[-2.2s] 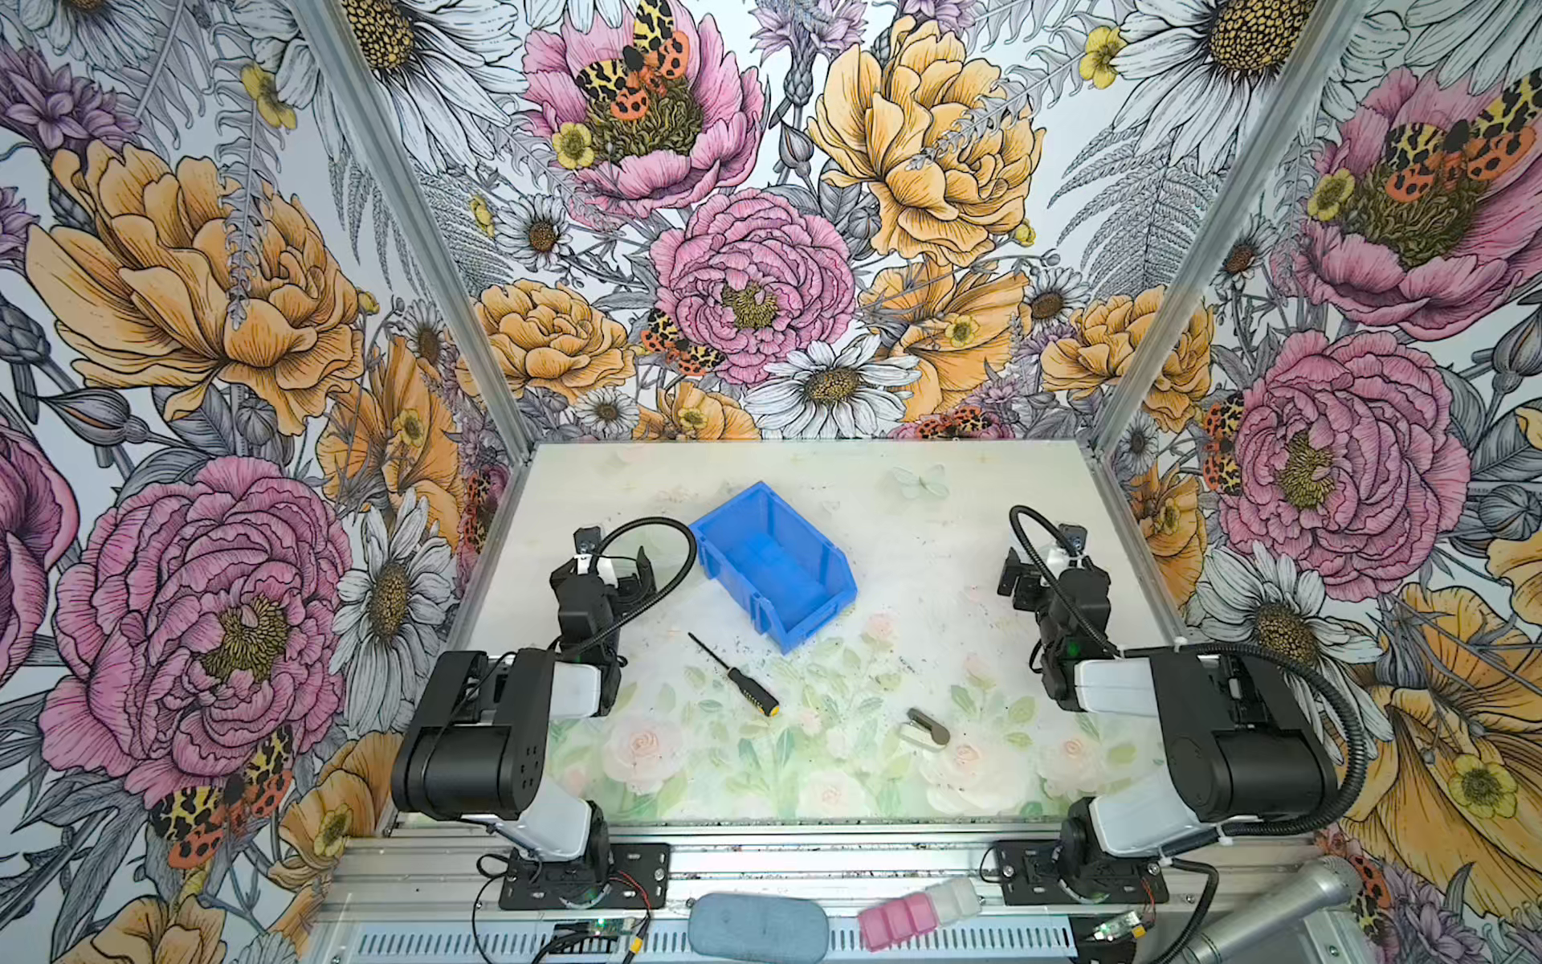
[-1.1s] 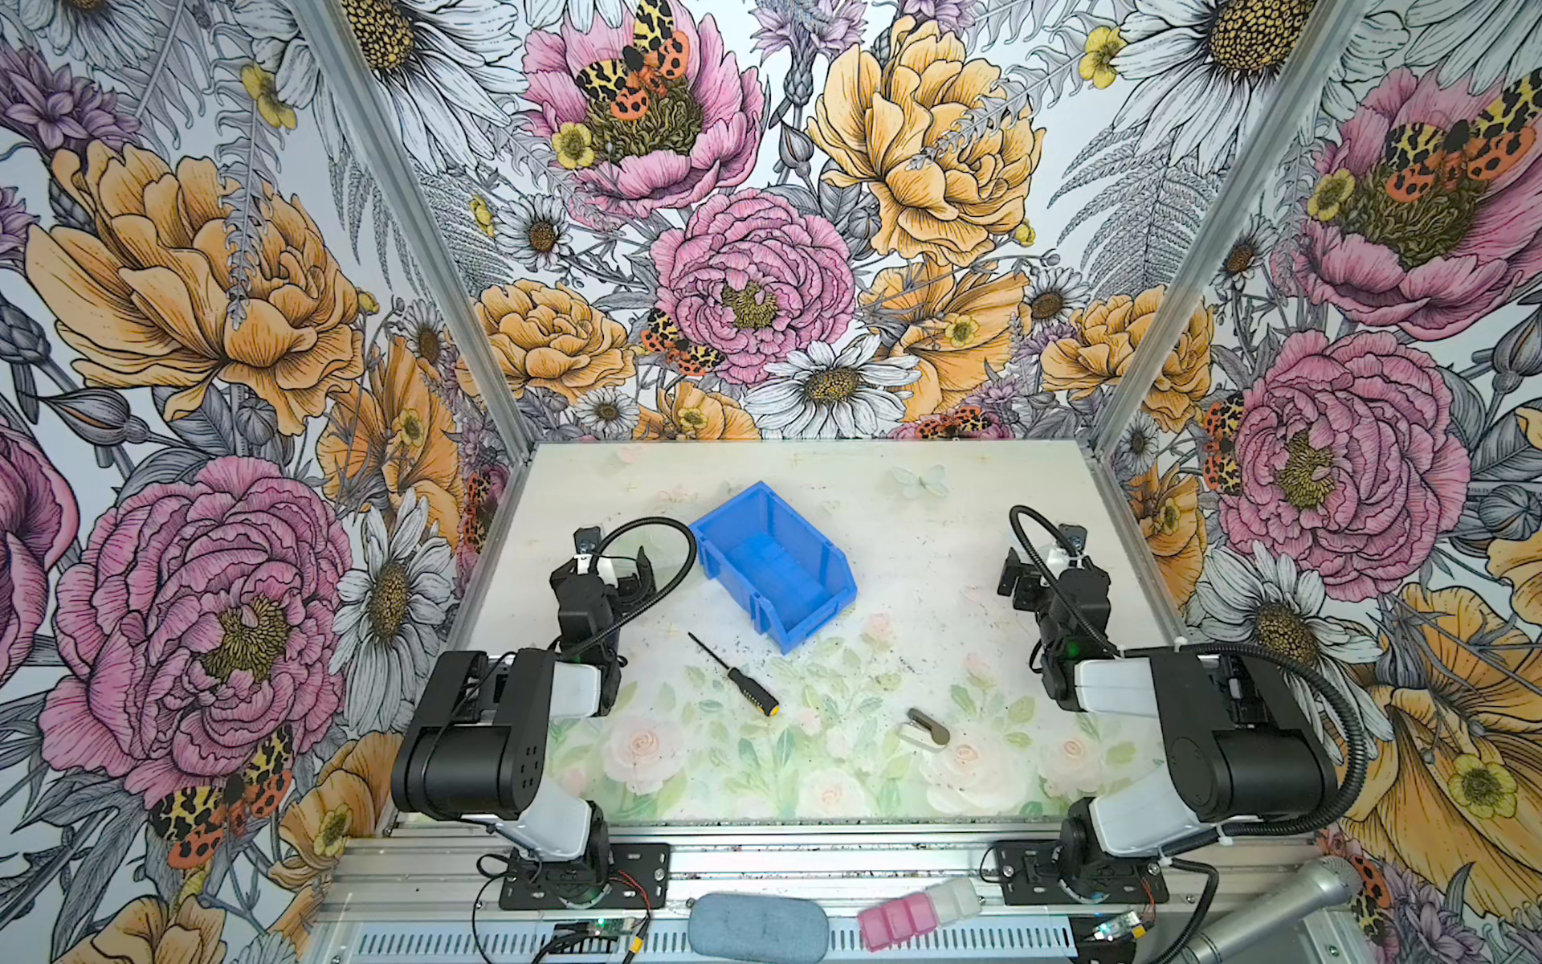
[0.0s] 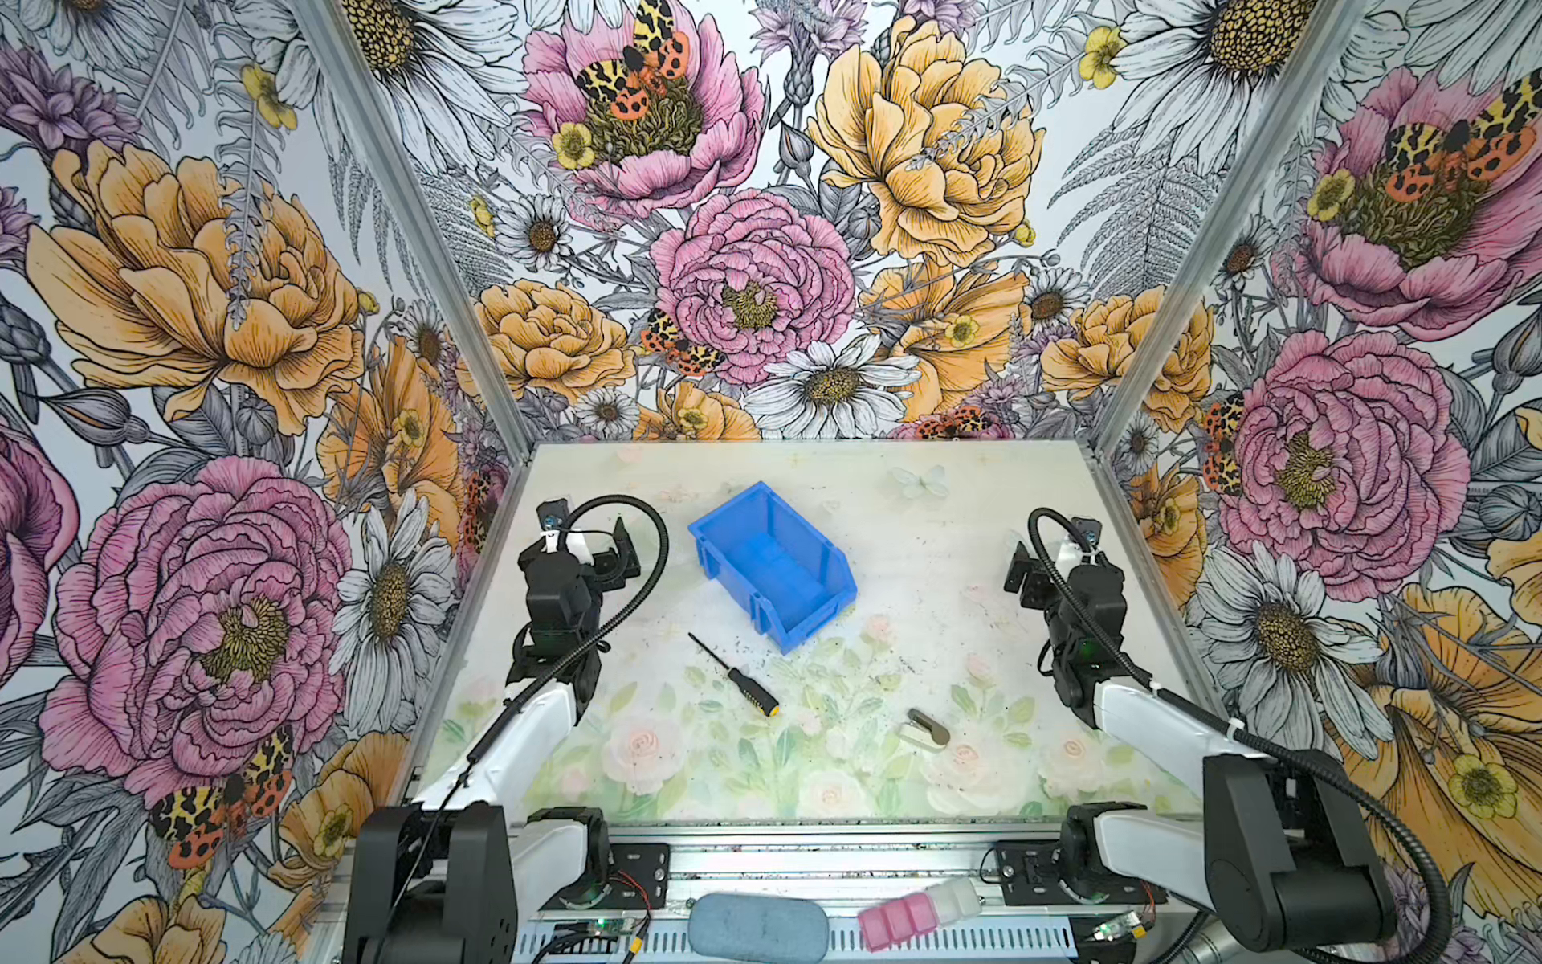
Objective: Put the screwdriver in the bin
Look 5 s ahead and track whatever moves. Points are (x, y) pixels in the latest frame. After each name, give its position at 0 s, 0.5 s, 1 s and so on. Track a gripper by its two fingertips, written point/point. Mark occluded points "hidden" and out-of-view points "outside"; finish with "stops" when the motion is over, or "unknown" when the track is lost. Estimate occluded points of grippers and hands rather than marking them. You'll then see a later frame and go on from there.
black and yellow screwdriver: (737, 677) (737, 677) (737, 677) (737, 677) (737, 677) (737, 677) (737, 677) (726, 680) (702, 665) (706, 590) (745, 562)
left gripper: (578, 530)/(622, 523) (591, 554)/(630, 543) (659, 648)/(692, 621) (714, 691)/(746, 665) (730, 700)/(761, 676) (742, 704)/(767, 683) (749, 698)/(763, 686) (736, 701)/(749, 689) (709, 686)/(724, 674) (713, 610)/(728, 598) (752, 581)/(766, 570)
right gripper: (1019, 545)/(1058, 552) (996, 548)/(1034, 557) (950, 566)/(986, 573) (920, 593)/(957, 597) (912, 592)/(948, 595) (916, 591)/(952, 593) (918, 592)/(954, 594) (918, 590)/(954, 593) (919, 588)/(955, 590) (928, 573)/(964, 577) (937, 563)/(973, 568)

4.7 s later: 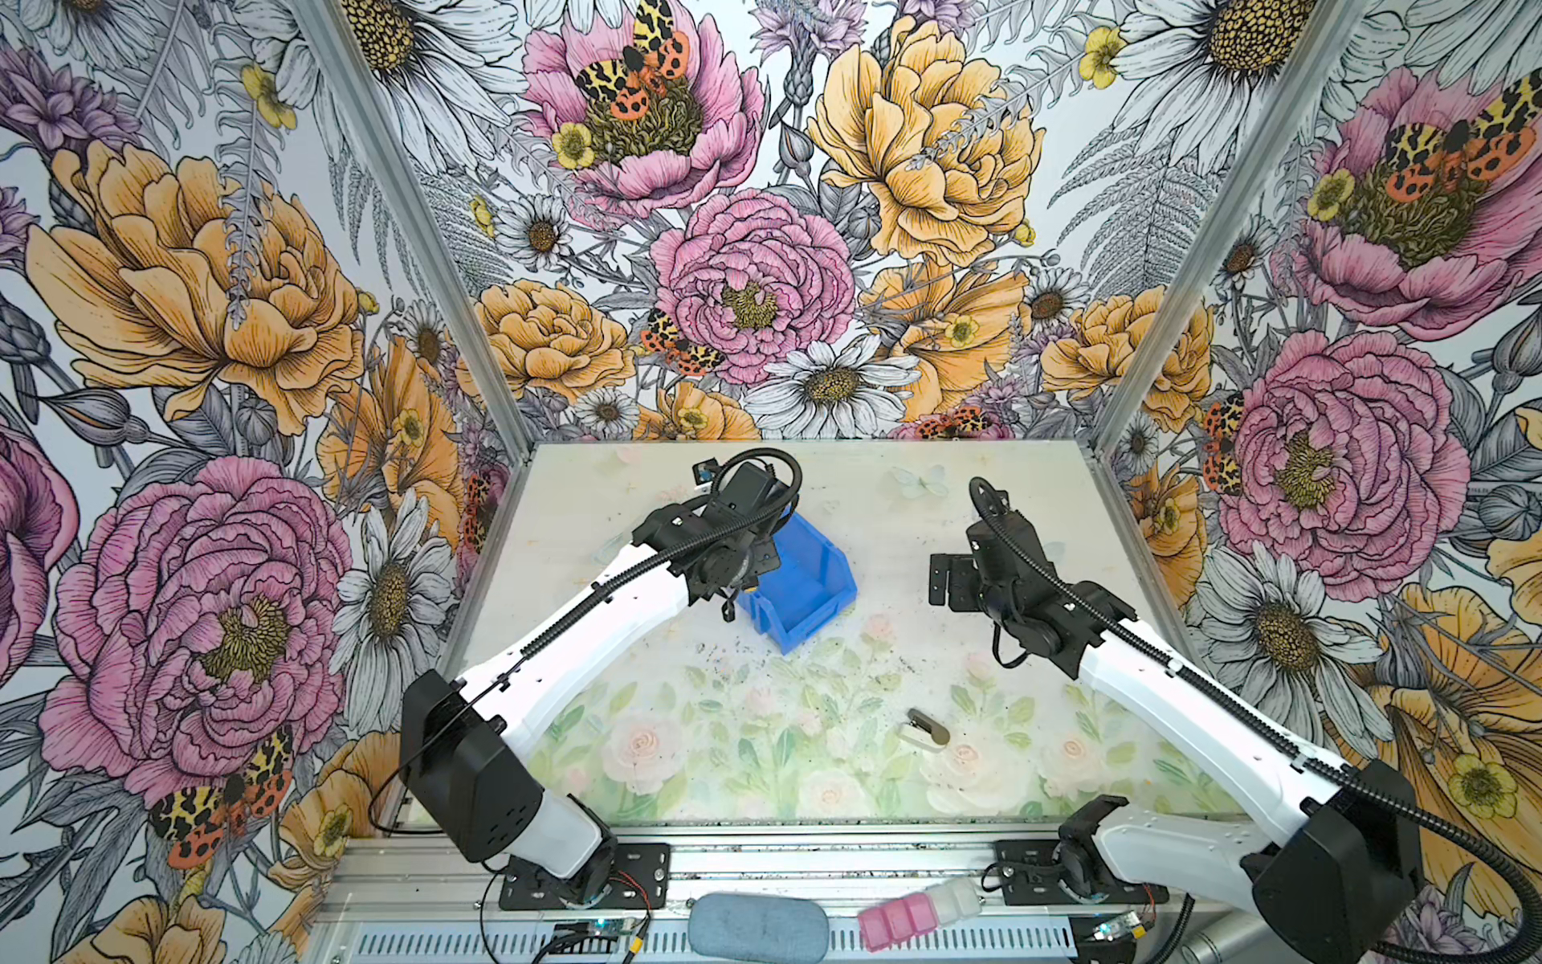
black and yellow screwdriver: (720, 566) (761, 558) (769, 565) (769, 574) (769, 579) stops
left gripper: (728, 586)/(742, 574) (768, 578)/(782, 568) (776, 584)/(790, 574) (776, 593)/(790, 584) (776, 599)/(790, 589) (771, 603)/(797, 587) (771, 598)/(804, 578) (739, 589)/(774, 572) (643, 559)/(682, 552) (605, 557)/(646, 550) (598, 561)/(639, 553)
right gripper: (932, 566)/(969, 571) (940, 560)/(977, 565) (944, 558)/(980, 562) (947, 559)/(983, 564) (947, 561)/(983, 566) (948, 562)/(985, 566) (970, 557)/(1006, 565) (1003, 557)/(1039, 568) (1009, 589)/(1047, 596) (995, 566)/(1034, 571) (998, 558)/(1037, 562)

